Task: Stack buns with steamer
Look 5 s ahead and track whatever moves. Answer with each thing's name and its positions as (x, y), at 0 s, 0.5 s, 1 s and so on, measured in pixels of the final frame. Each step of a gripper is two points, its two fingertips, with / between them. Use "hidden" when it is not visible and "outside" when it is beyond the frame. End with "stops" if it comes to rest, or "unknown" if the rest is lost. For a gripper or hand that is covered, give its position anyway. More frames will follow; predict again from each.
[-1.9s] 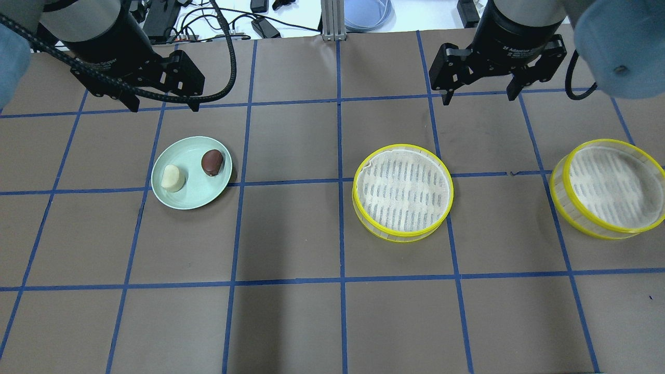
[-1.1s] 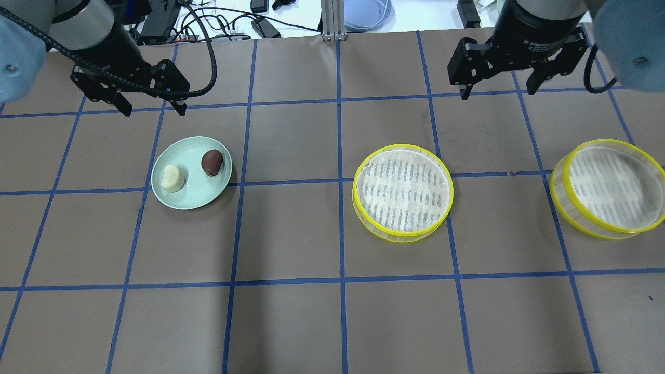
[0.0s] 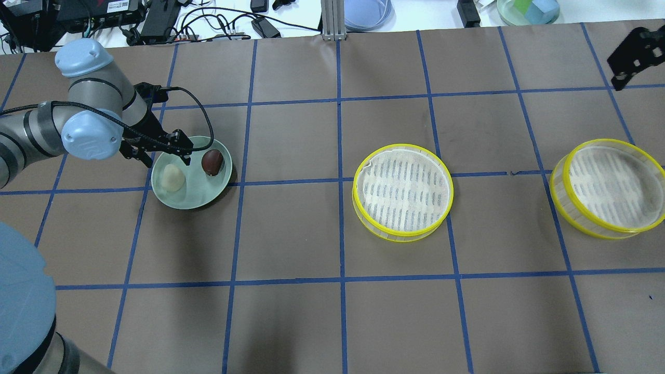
white bun: (173, 179) (173, 179) (171, 180) (168, 177) (198, 160) (245, 160) (305, 174) (365, 189) (400, 194) (398, 193) (371, 200)
yellow-rimmed steamer basket: (610, 189) (610, 189) (610, 189) (610, 189) (610, 189) (615, 184) (625, 175) (634, 166) (624, 153) (596, 146) (587, 146)
robot's left gripper: (152, 163)/(187, 160) (157, 172)/(190, 169) (163, 176)/(182, 175) (169, 172)/(172, 172) (187, 150)/(191, 149) (270, 147)/(273, 147) (352, 157)/(355, 157) (385, 182)/(388, 181) (386, 188)/(398, 184) (380, 188)/(404, 181) (379, 188)/(405, 180)
robot's right gripper: (617, 84)/outside outside outside outside (662, 186)/outside outside outside outside outside outside (661, 138)/outside

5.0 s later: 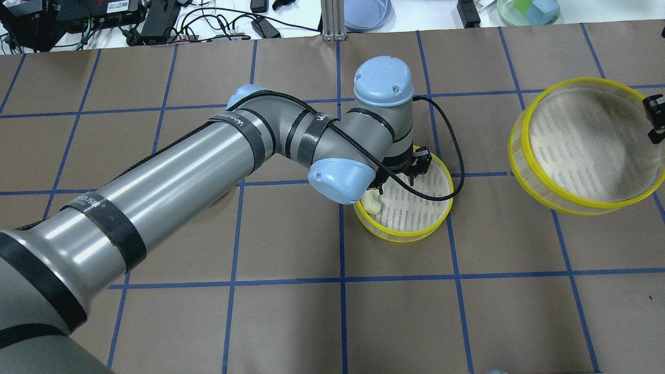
brown bun: hidden hidden (212, 162) (212, 162) (212, 162) (212, 162) (212, 162) (216, 157) (223, 148) (230, 140) (256, 134)
yellow-rimmed steamer basket: (587, 146) (566, 150) (501, 158) (431, 171) (417, 177) (408, 180) stops
robot's left gripper: (379, 188)/(405, 180) (347, 166)/(379, 159) (260, 139)/(297, 134) (207, 149)/(241, 146) (194, 149)/(226, 148) (185, 153)/(217, 152) (190, 155)/(221, 154) (196, 163)/(222, 162) (204, 158)/(210, 158) (213, 144)/(217, 144) (270, 129)/(274, 128)
robot's right gripper: (661, 138)/outside (635, 141)/(640, 140) (548, 148)/(553, 148) (485, 165)/(490, 165) (468, 175)/(472, 175) (459, 177)/(463, 177) (459, 178)/(463, 178) (457, 179)/(462, 179) (445, 159)/(478, 159) (446, 134)/(497, 135) (459, 101)/(518, 103)

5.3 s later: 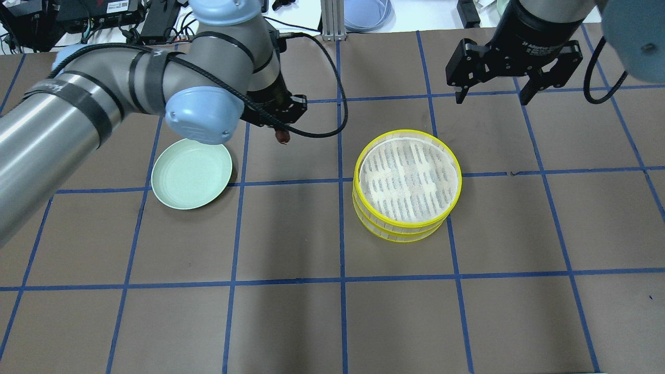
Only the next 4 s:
brown bun: (282, 132) (383, 161) (395, 179) (379, 187) stops
robot's left gripper: (314, 137)/(318, 136) (376, 159)/(380, 157) (392, 178)/(400, 175) (376, 177)/(416, 163) (352, 156)/(393, 143) (251, 117)/(295, 108) (182, 100)/(234, 93) (144, 98)/(205, 94) (139, 78)/(196, 72)

